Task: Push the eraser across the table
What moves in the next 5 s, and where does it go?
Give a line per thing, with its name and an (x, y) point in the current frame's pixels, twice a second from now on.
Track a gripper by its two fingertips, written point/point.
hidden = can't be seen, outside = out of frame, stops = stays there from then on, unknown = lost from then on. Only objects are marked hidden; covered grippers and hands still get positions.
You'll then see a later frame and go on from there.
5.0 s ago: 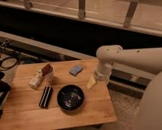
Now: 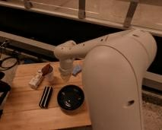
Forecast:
robot's right gripper: (67, 82)/(68, 81) (60, 82)/(61, 81) (61, 84)/(62, 83) (53, 82)/(53, 82) (53, 87)/(54, 86) (55, 90)/(56, 89) (55, 93)/(56, 93) (53, 96)/(54, 95) (53, 96)/(54, 95) (56, 98)/(57, 97) (57, 98)/(58, 98)

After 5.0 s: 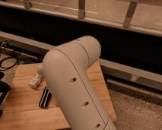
robot's right gripper: (57, 98)/(58, 98) (53, 94)/(53, 93) (44, 89)/(44, 88) (40, 96)/(41, 95) (38, 93)/(39, 92) (38, 92)/(40, 91) (40, 91)/(40, 90) (42, 90)/(42, 89) (44, 90)/(44, 89) (47, 90)/(47, 89) (49, 92)/(49, 91)

